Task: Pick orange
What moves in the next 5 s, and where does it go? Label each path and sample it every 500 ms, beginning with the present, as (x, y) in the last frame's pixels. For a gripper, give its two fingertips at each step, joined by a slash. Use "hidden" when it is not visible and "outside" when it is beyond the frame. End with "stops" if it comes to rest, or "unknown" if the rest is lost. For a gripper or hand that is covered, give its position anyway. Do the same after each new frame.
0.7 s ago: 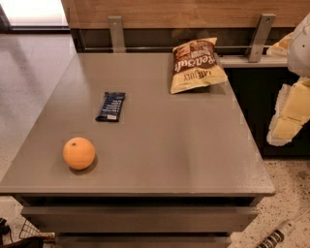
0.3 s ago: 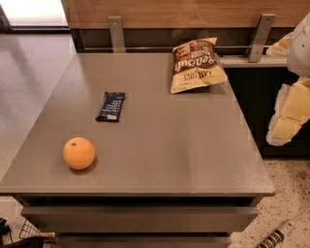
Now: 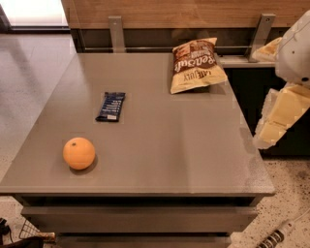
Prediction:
orange: (79, 154) (79, 154) (79, 154) (79, 154) (79, 154) (79, 154) (79, 154) (79, 153) (78, 152) (77, 152) (77, 146)
robot gripper: (259, 145)/(253, 56) (211, 148)/(211, 67) (169, 151)/(171, 73) (140, 153)/(143, 78) (132, 157)/(136, 84) (108, 170)/(111, 98) (94, 179)/(96, 111) (81, 177)/(81, 129) (77, 169)/(77, 137) (75, 170)/(76, 138) (75, 164)/(75, 132)

